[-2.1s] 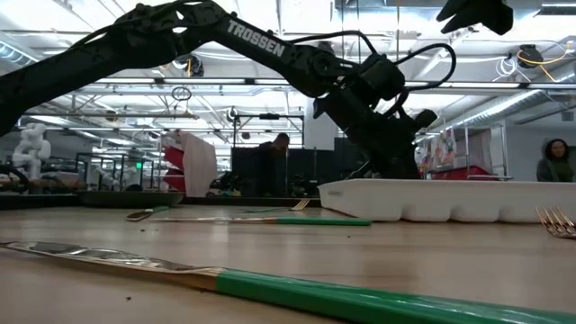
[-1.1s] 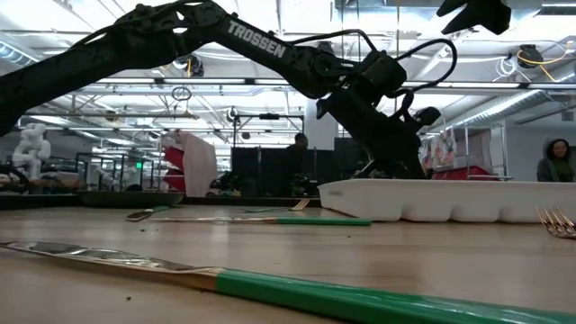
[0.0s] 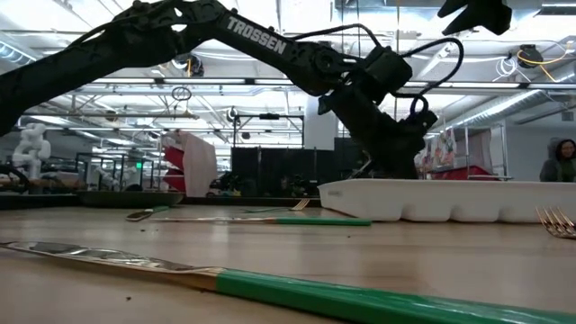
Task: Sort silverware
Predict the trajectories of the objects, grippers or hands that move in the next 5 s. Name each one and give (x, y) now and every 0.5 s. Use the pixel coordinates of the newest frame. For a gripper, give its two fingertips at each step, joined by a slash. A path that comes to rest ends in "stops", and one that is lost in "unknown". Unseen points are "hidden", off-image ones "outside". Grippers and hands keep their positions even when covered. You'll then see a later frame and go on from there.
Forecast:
robot's left gripper: (418, 184)/(416, 186) (416, 186)/(414, 188) (423, 179)/(411, 191) (365, 101)/(367, 109) (251, 95)/(256, 94) (233, 15)/(240, 8) outside outside outside outside outside
robot's right gripper: (437, 17)/(441, 33) (437, 17)/(441, 33) (437, 17)/(441, 32) (431, 7)/(435, 24) (446, 51)/(453, 63) (497, 128)/(511, 141) (560, 183)/(556, 190) (540, 198)/(530, 201) (550, 217)/(539, 221) (551, 229)/(540, 234) (542, 230)/(541, 231)

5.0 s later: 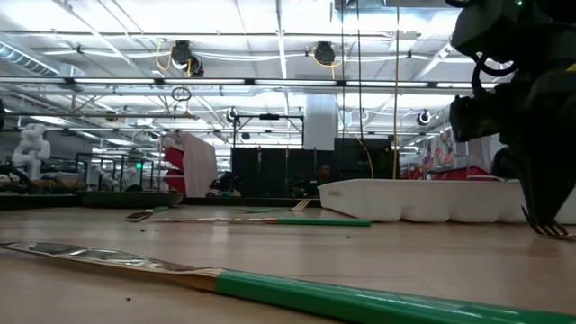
gold fork with green handle: (558, 230) (554, 229) (556, 211) (550, 172) (542, 131) (504, 32) hidden hidden hidden hidden (419, 21)
robot's left gripper: outside outside outside outside outside outside outside outside outside (192, 4)/outside (192, 5)/outside
robot's right gripper: (542, 230)/(541, 231) (535, 228)/(535, 228) (532, 202)/(532, 202) (522, 148)/(522, 148) (513, 110)/(513, 110) (502, 25)/(502, 26) outside outside outside outside (418, 10)/(418, 10)

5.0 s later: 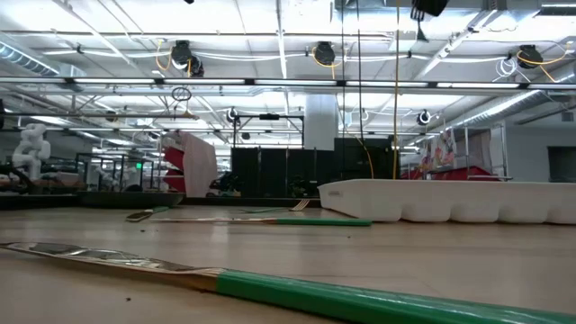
gold fork with green handle: (419, 21) (410, 73) (410, 104) (414, 133) (426, 157) (428, 178) hidden hidden hidden hidden hidden
robot's left gripper: (192, 5)/outside (192, 5)/outside (192, 5)/outside (192, 5)/outside (193, 5)/outside (192, 5)/outside (193, 5)/outside (193, 5)/outside (193, 5)/outside (190, 7)/(197, 1) (239, 44)/(248, 43)
robot's right gripper: (418, 10)/(418, 10) (408, 56)/(408, 56) (407, 85)/(407, 85) (402, 113)/(402, 113) (413, 142)/(413, 142) (412, 164)/(412, 164) (409, 180)/(409, 180) (407, 193)/(407, 193) (408, 194)/(407, 196) (404, 171)/(402, 175) (386, 88)/(385, 90)

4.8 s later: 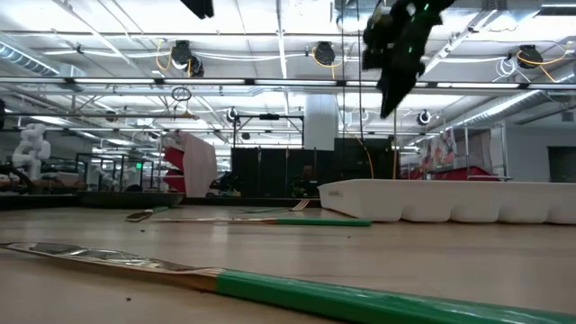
robot's left gripper: (202, 20)/(210, 19) (279, 93)/(283, 94) (299, 140)/(298, 139) (301, 178)/(300, 176) (310, 170)/(309, 167) (300, 190)/(299, 186) (305, 200)/(305, 196) (306, 200)/(305, 197) (305, 203)/(304, 201) stops
robot's right gripper: (384, 120)/(382, 121) (400, 69)/(399, 72) (415, 69)/(413, 72) stops

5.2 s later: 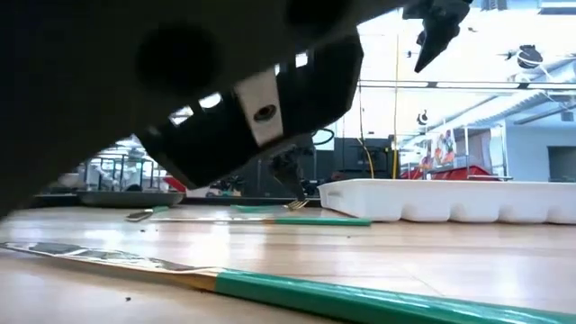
gold fork with green handle: (270, 207) (267, 206) (270, 205) (280, 185) (290, 164) (299, 136) (307, 98) (313, 67) (318, 49) (329, 42) (352, 39)
robot's left gripper: (302, 200)/(302, 199) (301, 199)/(301, 199) (302, 195)/(302, 195) (304, 161)/(304, 161) (305, 150)/(305, 150) (308, 109)/(308, 109) (308, 73)/(308, 73) (310, 40)/(310, 40) (310, 27)/(310, 27) (318, 21)/(318, 21) (338, 22)/(338, 22)
robot's right gripper: (417, 69)/(415, 73) (417, 69)/(416, 73) (417, 69)/(416, 73) (416, 69)/(415, 73) (416, 68)/(415, 72) (415, 68)/(414, 72) (413, 68)/(412, 72) (411, 67)/(410, 71) (411, 67)/(410, 71) (411, 67)/(410, 71) (417, 35)/(417, 40)

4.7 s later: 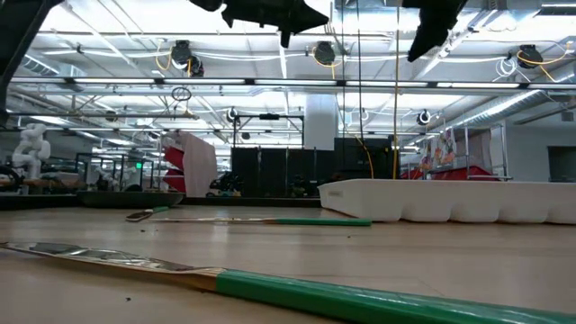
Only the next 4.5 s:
gold fork with green handle: (337, 40) (362, 38) (376, 45) (390, 63) (402, 100) (413, 133) (424, 164) (425, 177) (422, 181) (420, 183)
robot's left gripper: (326, 19)/(326, 19) (346, 21)/(346, 21) (361, 21)/(361, 21) (373, 44)/(373, 44) (383, 86)/(383, 86) (396, 117)/(396, 117) (404, 142)/(404, 142) (410, 162)/(410, 162) (408, 169)/(408, 169) (406, 176)/(406, 176)
robot's right gripper: (409, 58)/(408, 63) (423, 26)/(422, 32) (424, 25)/(423, 31) (423, 25)/(423, 30) (423, 25)/(423, 30) (424, 26)/(424, 31) (428, 27)/(427, 33) stops

